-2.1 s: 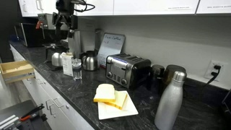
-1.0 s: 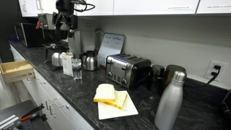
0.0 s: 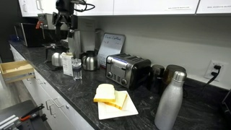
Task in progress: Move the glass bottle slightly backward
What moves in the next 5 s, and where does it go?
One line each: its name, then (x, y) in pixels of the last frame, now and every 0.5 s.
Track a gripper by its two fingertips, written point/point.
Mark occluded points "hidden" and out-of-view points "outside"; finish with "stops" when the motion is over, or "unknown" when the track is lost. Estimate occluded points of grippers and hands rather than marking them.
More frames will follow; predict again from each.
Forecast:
gripper: (70, 38)/(58, 35) (70, 38)/(58, 35) (73, 38)/(62, 35) (89, 40)/(79, 37) (89, 40)/(78, 38) (88, 43)/(77, 41) (88, 45)/(78, 43) (83, 48)/(72, 46) (82, 54)/(72, 53) (82, 60)/(72, 58) (82, 64)/(72, 61)

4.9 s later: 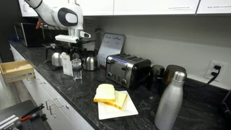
clear glass bottle: (77, 69) (77, 69) (79, 68) (81, 67) (84, 66) (84, 66) (85, 68) (87, 69) (88, 68) (90, 66) (92, 68)
gripper: (82, 63)/(72, 61) (82, 65)/(72, 63) (81, 65)/(76, 64) (82, 63)/(77, 62) (86, 60)/(80, 59) (86, 61)/(82, 60) (86, 62)/(82, 61) (87, 64)/(86, 62) (88, 63)/(88, 61) (89, 61)/(89, 59) (91, 64)/(92, 62)

